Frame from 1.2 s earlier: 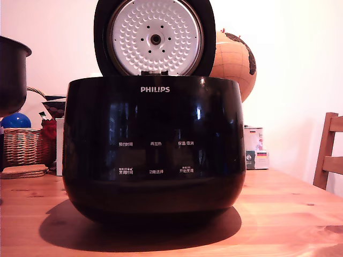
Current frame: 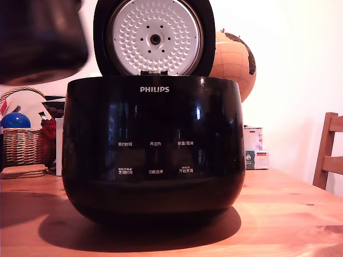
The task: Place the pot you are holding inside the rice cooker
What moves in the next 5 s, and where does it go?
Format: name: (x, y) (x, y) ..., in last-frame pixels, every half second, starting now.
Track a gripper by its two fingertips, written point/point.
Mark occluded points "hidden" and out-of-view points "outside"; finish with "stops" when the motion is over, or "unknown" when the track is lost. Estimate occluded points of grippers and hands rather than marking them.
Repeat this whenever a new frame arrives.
dark metal inner pot: (34, 39) (74, 31) (124, 35) (154, 49) (148, 57) (149, 62) (150, 66) (151, 76) (152, 86) (151, 86) (151, 90)
black robot gripper: outside outside outside (150, 34)/(150, 28) (154, 51)/(152, 44) (162, 56)/(158, 49) (169, 60)/(165, 54) (167, 70)/(164, 64) (162, 82)/(161, 76) (157, 81)/(156, 76) (153, 81)/(152, 74)

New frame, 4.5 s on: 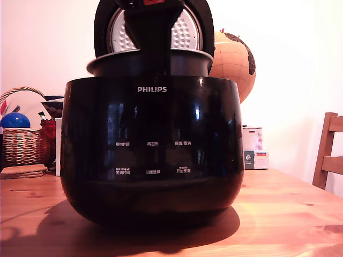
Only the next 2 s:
dark metal inner pot: (151, 86) (151, 90) (152, 99) (153, 108) (153, 108)
black robot gripper: (156, 81)/(156, 76) (152, 81)/(152, 74) (145, 65)/(147, 59) (138, 45)/(142, 41) outside

